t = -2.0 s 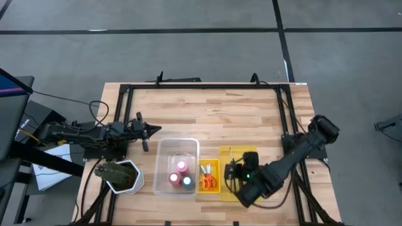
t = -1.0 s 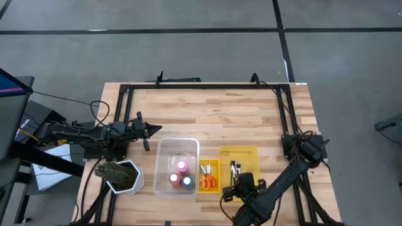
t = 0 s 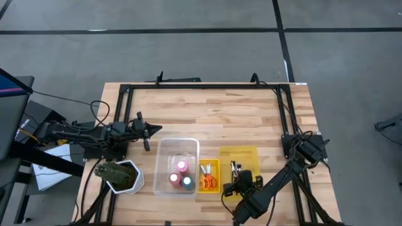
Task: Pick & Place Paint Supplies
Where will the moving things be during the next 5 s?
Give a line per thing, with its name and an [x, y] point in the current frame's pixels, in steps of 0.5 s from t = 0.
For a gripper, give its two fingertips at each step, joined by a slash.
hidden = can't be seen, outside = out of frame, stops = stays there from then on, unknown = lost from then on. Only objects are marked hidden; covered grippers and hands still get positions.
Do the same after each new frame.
thin black paintbrush: [233, 179] [230, 180] [222, 182] stops
robot's right gripper: [235, 176]/[235, 176] [233, 176]/[235, 176] [235, 168]/[237, 167] [256, 171]/[256, 171] [266, 182]/[266, 182] [265, 183]/[265, 183] [260, 182]/[260, 182] [259, 182]/[259, 182] [268, 174]/[268, 174] [256, 153]/[256, 153] [232, 139]/[232, 139]

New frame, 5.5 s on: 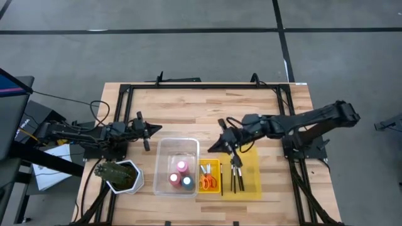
robot's right gripper: [208, 150]/[208, 150] [225, 144]/[225, 144] [242, 143]/[242, 143] [247, 143]/[247, 143] [253, 138]/[253, 138] [252, 134]/[252, 134] stops

